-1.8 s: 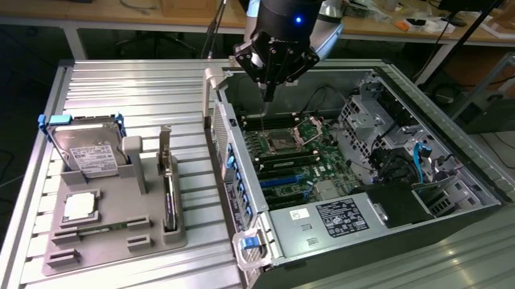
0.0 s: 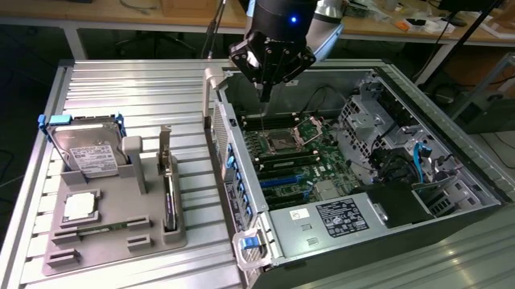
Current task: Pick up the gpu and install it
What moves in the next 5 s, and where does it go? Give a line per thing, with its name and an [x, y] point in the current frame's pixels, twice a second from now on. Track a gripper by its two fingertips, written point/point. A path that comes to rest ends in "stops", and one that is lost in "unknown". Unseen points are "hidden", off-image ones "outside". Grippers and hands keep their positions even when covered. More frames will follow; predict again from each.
gripper: [263, 98]/[263, 98] [262, 98]/[262, 98] [260, 98]/[260, 98] [259, 98]/[259, 98] [258, 98]/[257, 98] [256, 98]/[256, 98] [254, 98]/[254, 98] [253, 98]/[252, 98] [251, 98]/[250, 98] [249, 98]/[248, 98] [247, 98]/[246, 98]

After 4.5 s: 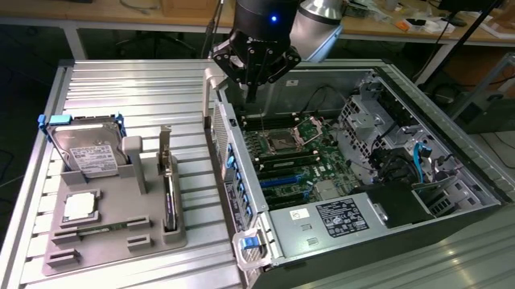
gripper: [249, 98]/[248, 98] [247, 98]/[246, 98] [245, 99]/[244, 99] [242, 99]/[242, 99] [240, 99]/[240, 99] [238, 99]/[238, 99] [236, 99]/[236, 99] [234, 99]/[233, 99] [232, 99]/[231, 99] [229, 99]/[229, 99] [227, 100]/[227, 100]

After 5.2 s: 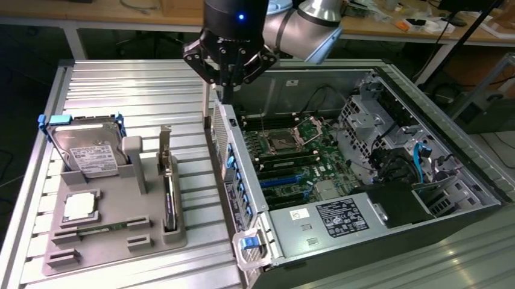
gripper: [226, 100]/[226, 100] [224, 100]/[224, 100] [222, 100]/[221, 100] [219, 100]/[219, 100] [216, 100]/[216, 100] [213, 100]/[213, 100] [210, 101]/[210, 101] [207, 101]/[207, 101] [203, 101]/[203, 101] [200, 101]/[200, 101] [197, 101]/[196, 101]

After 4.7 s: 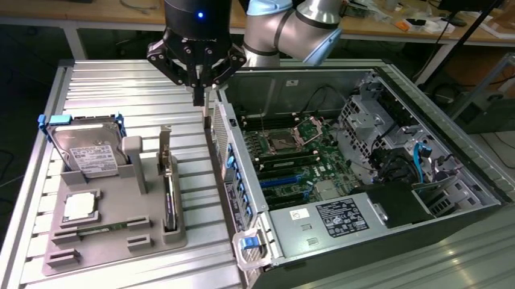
gripper: [199, 101]/[198, 101] [196, 101]/[195, 101] [192, 102]/[192, 102] [190, 102]/[189, 102] [187, 102]/[187, 102] [187, 102]/[186, 102] [187, 102]/[186, 102] [186, 103]/[186, 103] [186, 105]/[185, 105] [183, 107]/[183, 107] [179, 110]/[179, 110]

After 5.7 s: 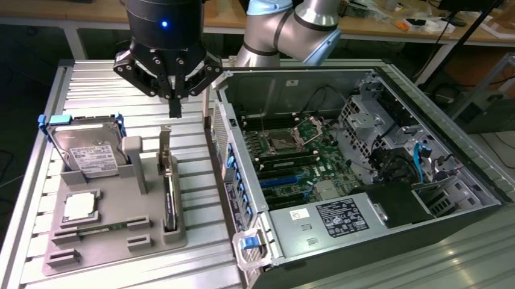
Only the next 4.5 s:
gripper: [176, 112]/[176, 112] [174, 114]/[174, 114] [173, 115]/[172, 115] [171, 115]/[171, 115] [170, 116]/[169, 116] [168, 117]/[168, 117] [166, 117]/[166, 117] stops

